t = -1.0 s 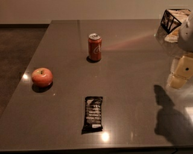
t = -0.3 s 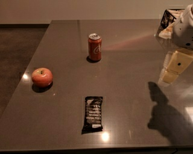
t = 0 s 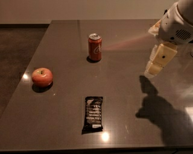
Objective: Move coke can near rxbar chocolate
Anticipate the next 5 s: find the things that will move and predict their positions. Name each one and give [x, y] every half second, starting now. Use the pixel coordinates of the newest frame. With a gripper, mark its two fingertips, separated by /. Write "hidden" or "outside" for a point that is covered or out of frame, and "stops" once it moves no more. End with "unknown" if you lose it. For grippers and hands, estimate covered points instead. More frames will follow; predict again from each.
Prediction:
red coke can: [95, 47] [95, 47] [95, 47] [95, 47] [95, 47] [95, 47] [95, 47] [95, 47] [98, 48] [101, 51] [103, 57]
robot gripper: [147, 75]/[149, 31] [129, 67]/[137, 30] [115, 62]/[127, 31] [103, 58]/[118, 31] [92, 56]/[109, 31] [86, 55]/[103, 32] [85, 51]/[98, 35] [88, 47]/[93, 37] [91, 46]/[95, 38] [95, 50]/[98, 40] [96, 57]/[99, 46]

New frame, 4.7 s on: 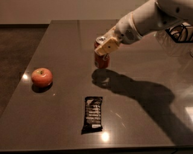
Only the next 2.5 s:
red coke can: [102, 52] [103, 60] [102, 68] [101, 75] [100, 79] [99, 81]
robot gripper: [96, 51]/[99, 42] [97, 60]/[99, 48] [97, 69]/[98, 55] [96, 77]/[96, 61] [95, 82]/[95, 65] [94, 84]/[94, 67]

